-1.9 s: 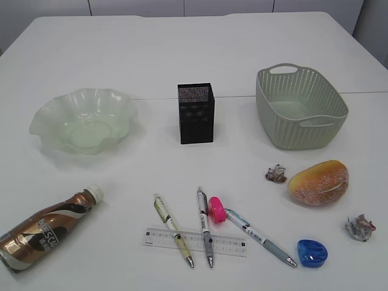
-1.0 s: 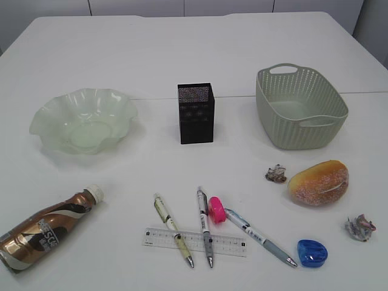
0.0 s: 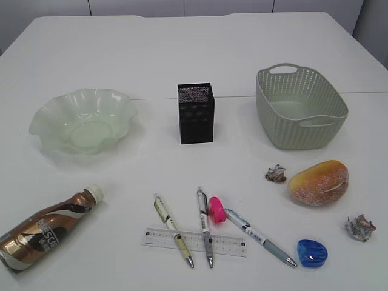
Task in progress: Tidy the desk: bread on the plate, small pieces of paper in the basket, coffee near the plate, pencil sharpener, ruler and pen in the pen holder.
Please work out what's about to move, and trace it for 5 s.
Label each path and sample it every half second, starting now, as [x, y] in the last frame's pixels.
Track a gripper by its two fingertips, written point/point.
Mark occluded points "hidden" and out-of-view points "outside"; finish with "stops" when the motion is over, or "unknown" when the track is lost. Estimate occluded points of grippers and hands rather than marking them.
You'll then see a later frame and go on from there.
robot's right gripper: outside outside outside outside [369, 139]/outside [352, 131]/[384, 162] [333, 142]/[363, 171] [325, 128]/[353, 155] [321, 132]/[348, 159] [320, 131]/[347, 159] [315, 141]/[341, 172]

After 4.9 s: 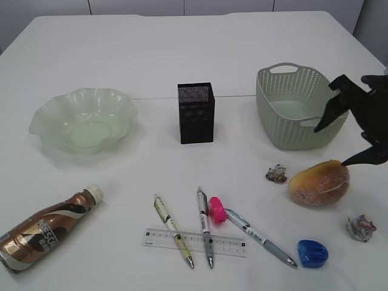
sugared bread roll: [318, 182] [318, 182] [318, 182] [318, 182] [318, 182] [318, 182] [318, 182] [318, 182] [317, 181] [321, 180] [334, 177]
robot's right gripper: [317, 135]/[342, 165] [315, 153]/[341, 181] [325, 155]/[352, 181] [326, 153]/[353, 178] [326, 153]/[354, 180] [324, 166]/[355, 193] [322, 160]/[351, 187] [316, 169]/[344, 197] [315, 170]/[339, 195] [320, 180]/[331, 191] [320, 182]/[332, 190]

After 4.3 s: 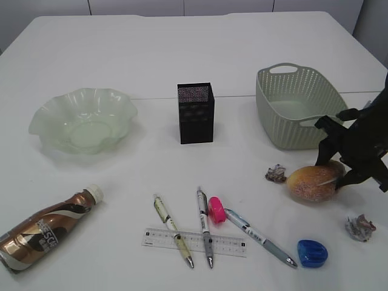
sugared bread roll: [316, 181] [328, 178] [341, 175] [354, 172] [363, 114] [335, 70] [295, 33] [267, 25] [240, 16] [219, 13] [216, 24]
robot's left gripper: outside outside outside outside outside outside outside [15, 104]/[17, 79] [69, 47]/[70, 1] [141, 66]/[148, 22] [172, 68]/[180, 24]
robot's right gripper: [317, 176]/[335, 193] [320, 180]/[331, 190] [324, 181]/[336, 188] [352, 165]/[366, 171] [363, 110]/[377, 112] [331, 43]/[341, 43] [296, 5]/[300, 8] outside outside outside outside/[221, 0]

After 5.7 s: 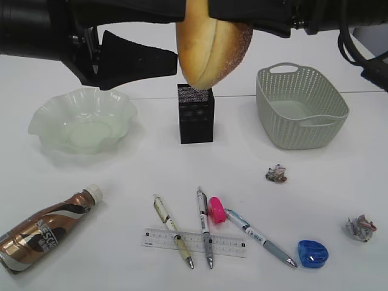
robot's left gripper: [177, 60]/[183, 12] [184, 56]/[191, 0] [184, 67]/[193, 17] [179, 72]/[189, 26] [180, 77]/[191, 33] [181, 77]/[192, 33] [185, 69]/[195, 23] [206, 80]/[217, 34] [210, 80]/[221, 34] [214, 72]/[220, 45] [216, 65]/[220, 40]

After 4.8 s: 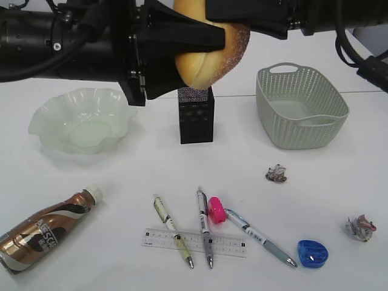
sugared bread roll: [211, 35] [211, 31] [210, 28] [210, 27] [210, 25] [210, 22] [210, 22] [210, 24] [210, 23] [210, 25] [207, 26]
robot's left gripper: [215, 66]/[220, 42] [216, 64]/[220, 39] [216, 61]/[220, 36] [217, 60]/[220, 35] [217, 60]/[220, 34] [217, 56]/[220, 30] [217, 56]/[220, 30] [217, 57]/[220, 31] [217, 56]/[220, 30] [217, 57]/[220, 31] [211, 57]/[214, 32]
robot's right gripper: [211, 6]/[215, 13] [211, 4]/[215, 11] outside/[217, 15] outside/[217, 14] outside/[217, 14] outside/[216, 6] outside/[217, 10] outside/[218, 13] outside/[218, 11] outside/[218, 13] outside/[220, 23]

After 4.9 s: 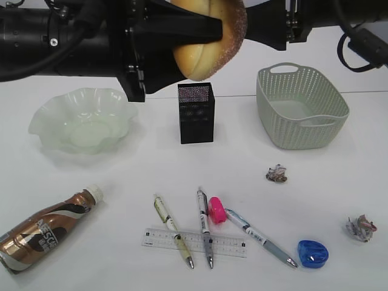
sugared bread roll: [208, 26] [200, 27] [189, 27] [180, 28] [153, 36] [91, 41] [54, 36] [59, 70] [69, 80] [75, 80] [80, 83]
robot's left gripper: [215, 59]/[218, 33] [206, 61]/[209, 37] [193, 60]/[196, 36] [193, 62]/[196, 39] [154, 65]/[158, 50] [88, 69]/[100, 64] [39, 54]/[55, 54] [52, 94]/[68, 92] [59, 103]/[75, 100] [67, 105]/[88, 98] [72, 105]/[92, 96]
robot's right gripper: outside/[220, 22] outside/[220, 23] outside/[224, 17] outside [329, 51]/[345, 55] [344, 67]/[364, 64] [345, 62]/[367, 60] stops

